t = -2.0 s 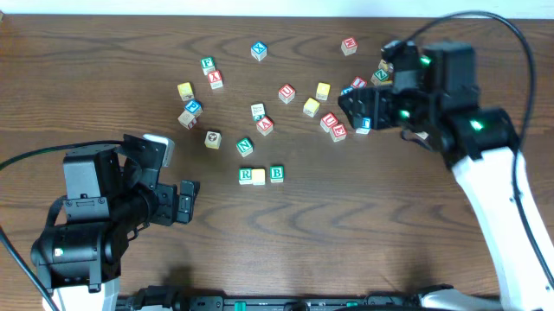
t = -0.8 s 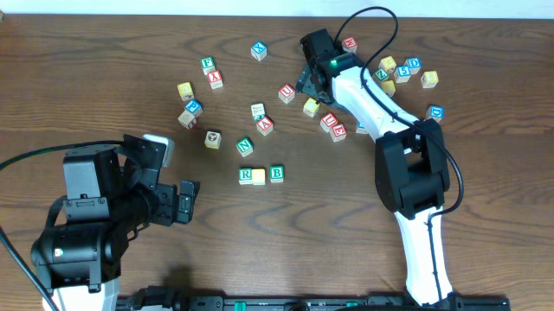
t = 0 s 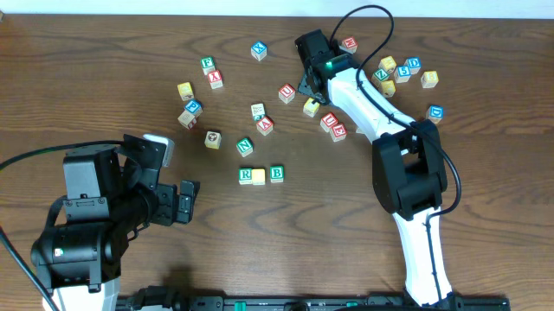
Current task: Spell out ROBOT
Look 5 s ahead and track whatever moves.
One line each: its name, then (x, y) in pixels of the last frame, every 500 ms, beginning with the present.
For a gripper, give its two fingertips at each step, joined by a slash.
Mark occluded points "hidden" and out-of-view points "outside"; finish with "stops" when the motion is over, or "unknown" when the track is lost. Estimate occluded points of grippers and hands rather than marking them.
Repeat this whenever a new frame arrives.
robot's right gripper: (312, 84)/(336, 94) (313, 89)/(334, 95) (319, 90)/(329, 93) (322, 92)/(329, 94) (338, 79)/(347, 81) (313, 109)/(323, 109) (314, 168)/(324, 169) (317, 188)/(325, 191) (308, 185)/(316, 187) (296, 175)/(304, 176) (295, 171)/(303, 172)

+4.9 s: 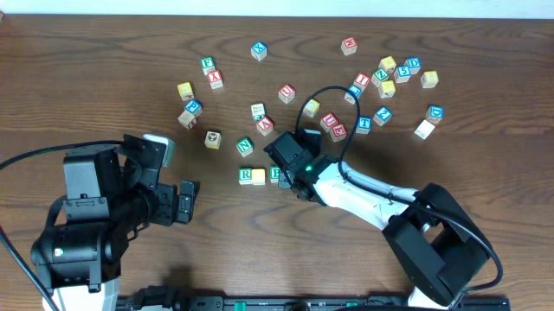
robot's right gripper: (295, 171)/(303, 172) (292, 171)/(300, 172) (290, 173)/(298, 172) (284, 177)/(292, 176) (283, 178)/(291, 176) (283, 178)/(291, 176) (283, 178)/(291, 176) (283, 178)/(291, 176) (290, 178)/(298, 177) stops

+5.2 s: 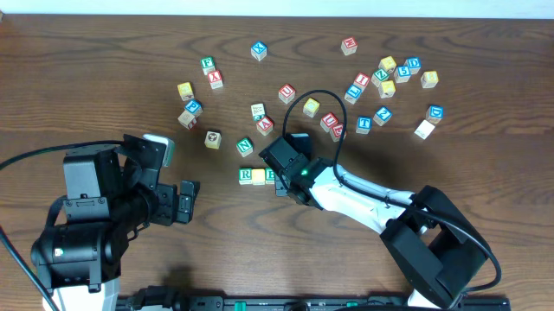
robot's right gripper: (288, 177)/(301, 176) (287, 176)/(301, 176) (294, 171)/(308, 171) (328, 159)/(347, 163) (363, 121)/(382, 130) (347, 122)/(372, 127) (352, 116)/(377, 121) (359, 120)/(382, 124) (356, 119)/(375, 122) (357, 121)/(368, 123) (359, 122)/(367, 124)

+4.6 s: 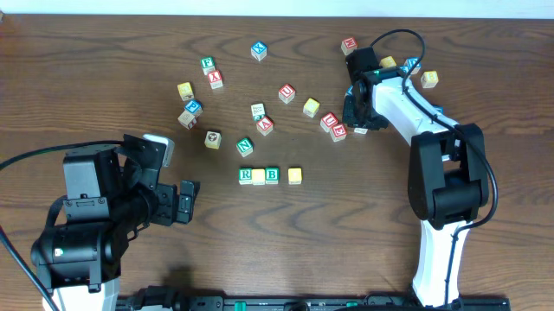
robot's right gripper: (358, 122)/(368, 123) (359, 123)/(367, 124) (360, 113)/(368, 114) (330, 129)/(339, 129) (315, 159)/(323, 159) (308, 170)/(316, 169) (308, 172)/(315, 171) (305, 169)/(313, 169) (299, 171)/(307, 170) stops

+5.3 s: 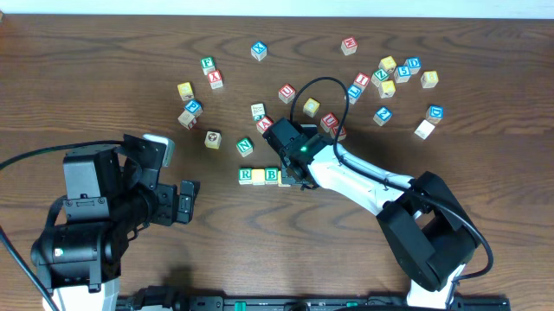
robot's right gripper: (299, 171)/(307, 171) (298, 172)/(307, 172) (297, 171)/(310, 171) (294, 166)/(308, 166) (300, 154)/(315, 154) (327, 167)/(334, 167) (319, 180)/(319, 180) (309, 178)/(309, 178) (309, 177)/(309, 177) (321, 186)/(321, 186) (296, 190)/(296, 190)

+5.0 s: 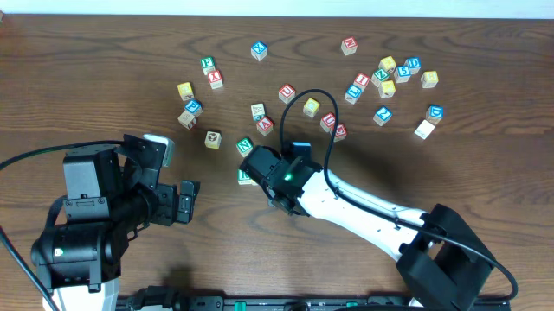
robot's right gripper: (296, 190)/(296, 190) (287, 192)/(287, 192) (286, 192)/(287, 192) (285, 194)/(288, 194) (283, 193)/(287, 193) (285, 189)/(287, 189) (284, 189)/(287, 189) (283, 187)/(286, 187) (283, 185)/(287, 185) (284, 185)/(287, 185) (293, 197)/(293, 197)

